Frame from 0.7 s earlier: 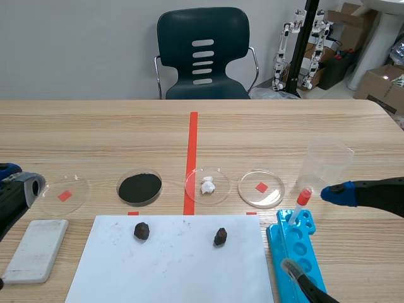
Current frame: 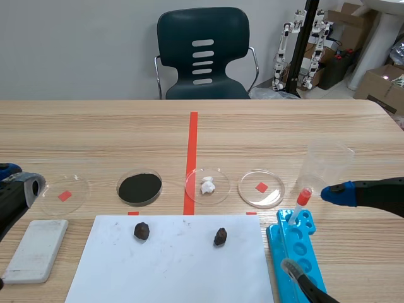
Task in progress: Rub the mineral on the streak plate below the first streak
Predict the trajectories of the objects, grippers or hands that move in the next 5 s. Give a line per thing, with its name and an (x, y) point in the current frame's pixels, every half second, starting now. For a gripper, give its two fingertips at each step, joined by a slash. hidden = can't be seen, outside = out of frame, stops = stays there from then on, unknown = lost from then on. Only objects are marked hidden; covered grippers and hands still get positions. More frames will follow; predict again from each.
small mineral sample: (19, 178) (30, 190) (41, 202) hidden hidden hidden hidden hidden hidden hidden hidden
robot's left gripper: (17, 173)/(29, 178) (17, 173)/(29, 178) (27, 199)/(36, 203) (41, 240)/(49, 242) (24, 262)/(33, 262) (25, 257)/(34, 257) (19, 263)/(28, 262) (30, 262)/(38, 260) (29, 263)/(37, 262) (3, 266)/(13, 265) (36, 262)/(45, 260)

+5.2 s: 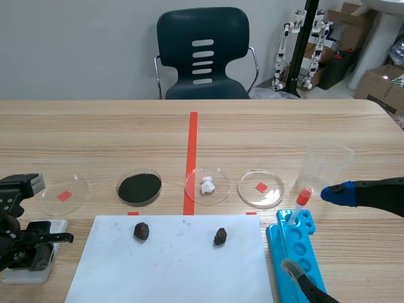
small mineral sample: hidden hidden hidden hidden hidden hidden (38, 206) (62, 201) stops
robot's left gripper: (29, 264)/(38, 263) outside/(4, 267) (36, 262)/(45, 261) outside/(3, 267) outside outside (36, 204)/(45, 206) (67, 193)/(77, 198) stops

